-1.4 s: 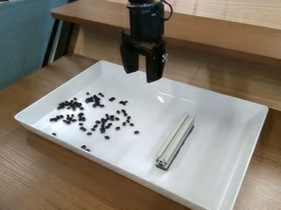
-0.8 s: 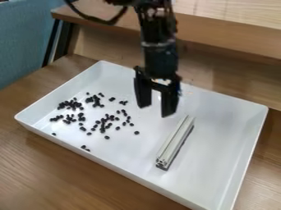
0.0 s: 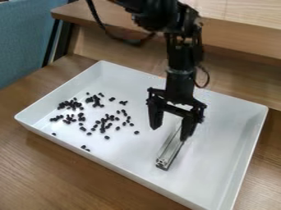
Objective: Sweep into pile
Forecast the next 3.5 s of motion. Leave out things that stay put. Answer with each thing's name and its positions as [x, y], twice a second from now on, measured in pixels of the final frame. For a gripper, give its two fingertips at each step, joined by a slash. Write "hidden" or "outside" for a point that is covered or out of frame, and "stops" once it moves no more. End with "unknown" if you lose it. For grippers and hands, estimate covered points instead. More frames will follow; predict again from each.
silver aluminum bar: [176, 142] [176, 142] [169, 140] [139, 133] [117, 128] [102, 116] [95, 108] [91, 103]
black beans: [91, 115] [91, 115] [91, 115] [91, 115] [89, 114] [83, 110] [79, 106] [77, 104]
black robot gripper: [155, 128]/[184, 140] [159, 141]/[181, 151] [160, 143]/[175, 152] [130, 135]/[143, 143] [107, 129]/[118, 139] [93, 118]/[103, 126] [86, 110]/[96, 118] [82, 106]/[92, 113]

